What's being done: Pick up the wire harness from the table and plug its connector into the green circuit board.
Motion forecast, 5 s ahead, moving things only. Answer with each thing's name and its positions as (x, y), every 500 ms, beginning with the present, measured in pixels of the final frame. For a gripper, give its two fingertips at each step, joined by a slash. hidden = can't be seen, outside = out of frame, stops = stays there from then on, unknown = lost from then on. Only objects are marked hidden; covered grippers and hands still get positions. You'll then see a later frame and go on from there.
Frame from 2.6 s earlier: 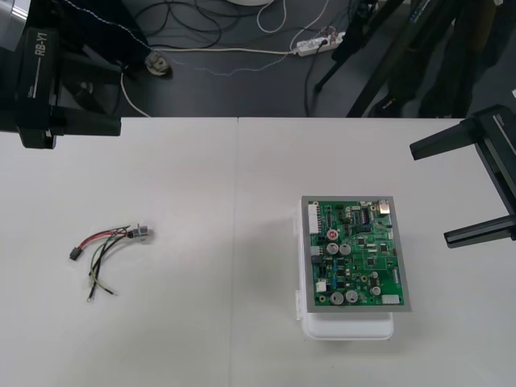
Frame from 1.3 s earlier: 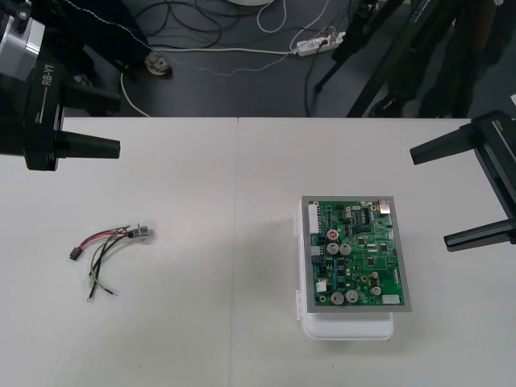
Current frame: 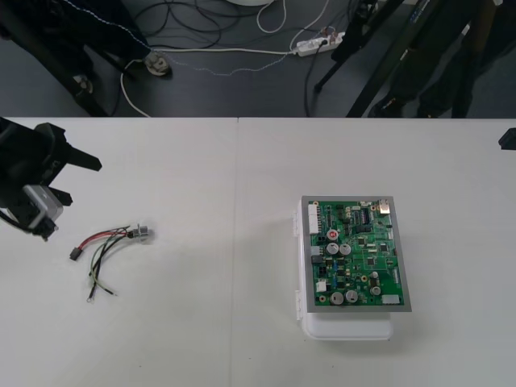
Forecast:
robot's left gripper: (67, 201)/(92, 171) (79, 219)/(109, 206) (87, 217)/(115, 229) (103, 202)/(126, 224) (113, 199)/(138, 230) (112, 199)/(136, 234) (122, 196)/(141, 232) (122, 213)/(138, 248) (124, 213)/(140, 247) (120, 220)/(136, 253) (119, 224)/(135, 255)
robot's right gripper: outside/(505, 142) outside outside outside/(514, 165) outside/(507, 169) outside/(507, 169) outside/(507, 169) outside/(506, 169) outside/(507, 168) outside/(502, 172) outside/(498, 173)

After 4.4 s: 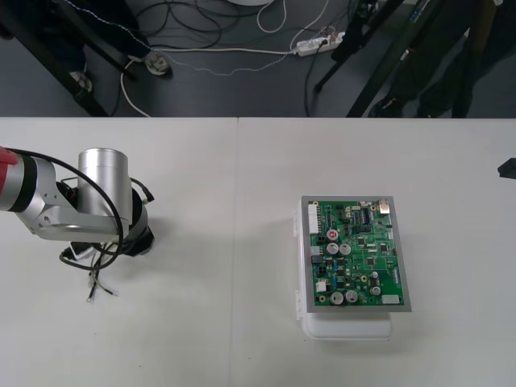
wire harness: (109, 251) (109, 251) (109, 250) (112, 249) (114, 247) (118, 235) (120, 216) (120, 204) (114, 186) (91, 126) (110, 101)
robot's left gripper: (121, 219)/(137, 252) (119, 224)/(134, 255) (122, 223)/(137, 253) (133, 231)/(139, 243) (132, 224)/(139, 236) (131, 203)/(143, 211) (124, 178)/(138, 182) (115, 159)/(130, 156) (113, 149)/(126, 135) (89, 92)/(101, 58) (110, 106)/(119, 68)
robot's right gripper: outside/(505, 170) outside/(498, 173) outside/(498, 173) outside/(498, 173) outside/(498, 173) outside/(499, 173) outside/(499, 173) outside/(498, 169) outside/(501, 157) outside/(502, 139) outside/(494, 143)

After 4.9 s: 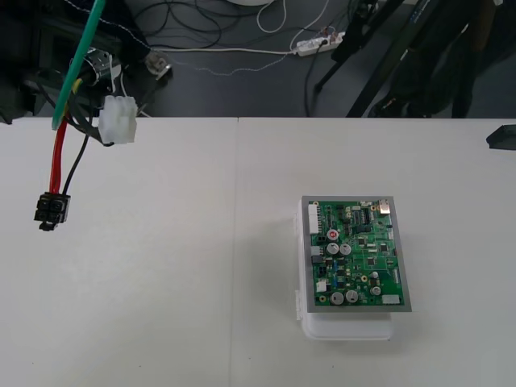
wire harness: (90, 103) (187, 90) (216, 105) (249, 133) (259, 164) (261, 217) (261, 215) (257, 218) (258, 223) (259, 228) (259, 231)
robot's left gripper: (104, 99)/(112, 60) (146, 140)/(156, 109) (167, 172)/(176, 146) (202, 205)/(210, 179) (218, 244)/(225, 225) (222, 293)/(229, 274) (227, 291)/(233, 278) (225, 296)/(231, 283) (228, 311)/(235, 297) stops
robot's right gripper: outside/(497, 141) outside/(487, 145) (512, 246)/(476, 150) (480, 257)/(447, 168) (478, 255)/(445, 166) (474, 221)/(439, 134) (452, 190)/(424, 113) (448, 146)/(426, 80) (400, 155)/(377, 90) (355, 178)/(320, 110) (322, 185)/(280, 111)

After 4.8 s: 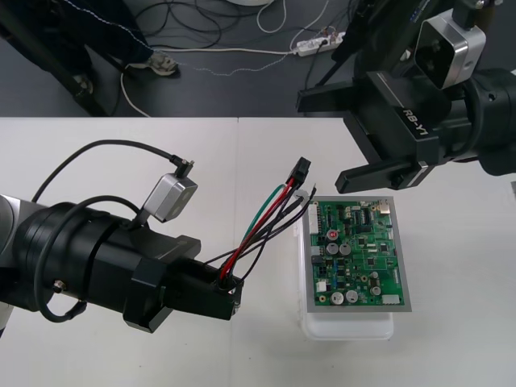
wire harness: (260, 231) (259, 231) (259, 231) (259, 231) (259, 231) (257, 232) (255, 234) (267, 232) (287, 227) (308, 223) (313, 208)
robot's left gripper: (228, 312)/(234, 298) (227, 313)/(234, 299) (227, 313)/(234, 299) (227, 313)/(234, 299) (227, 313)/(234, 299) (229, 318)/(237, 304) (230, 319)/(237, 304) (221, 335)/(243, 292) (212, 315)/(234, 270) (189, 235)/(203, 198) (187, 206)/(189, 160)
robot's right gripper: (337, 175)/(299, 103) (323, 188)/(276, 112) (320, 196)/(269, 119) (319, 204)/(263, 127) (306, 184)/(275, 141) (292, 165)/(287, 158) (293, 165)/(288, 158) (292, 166)/(287, 159) (302, 166)/(298, 159) (316, 174)/(311, 168) (344, 181)/(340, 175)

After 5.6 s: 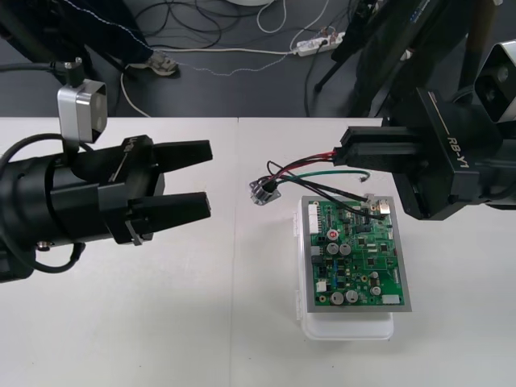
wire harness: (308, 181) (303, 194) (297, 200) (289, 188) (289, 190) (289, 193) (286, 197) (283, 201) (281, 204) stops
robot's left gripper: (203, 206)/(207, 157) (235, 206)/(232, 129) (271, 227)/(270, 145) (288, 231)/(287, 145) (290, 230)/(289, 143) (291, 210)/(290, 154) (291, 201)/(290, 161) (292, 197)/(292, 162) (293, 199)/(293, 163) (293, 199)/(293, 163) (289, 200)/(290, 164)
robot's right gripper: (349, 148)/(347, 140) (336, 158)/(335, 149) (324, 166)/(324, 157) (314, 152)/(314, 144) (313, 155)/(313, 147) (314, 158)/(314, 149) (314, 159)/(314, 150) (303, 171)/(303, 162) stops

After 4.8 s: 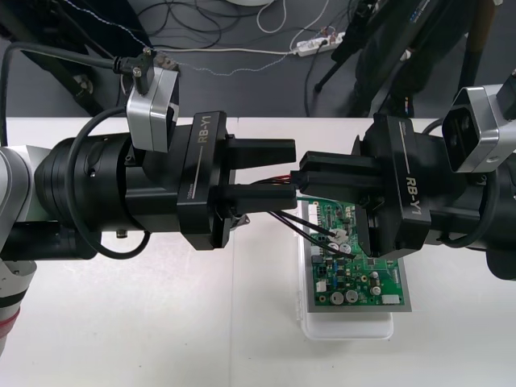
wire harness: (282, 205) (282, 206) (282, 208) (282, 209) (282, 210) (281, 210) (269, 207) (242, 200) (228, 213) (215, 227) (219, 244)
robot's left gripper: (291, 199)/(291, 163) (289, 200)/(290, 164) (289, 189)/(289, 176) (287, 189)/(287, 180) (286, 188)/(287, 180) (286, 187)/(286, 179) (263, 183)/(263, 182) (224, 169)/(223, 168) (193, 191)/(193, 190) (180, 216)/(180, 215) (201, 237)/(201, 236)
robot's right gripper: (303, 174)/(303, 165) (303, 174)/(303, 165) (304, 174)/(303, 165) (304, 174)/(303, 165) (304, 200)/(303, 143) (325, 252)/(313, 158) (380, 260)/(364, 178) (423, 262)/(403, 193) (447, 235)/(438, 175) (454, 237)/(448, 182) (448, 247)/(443, 194)

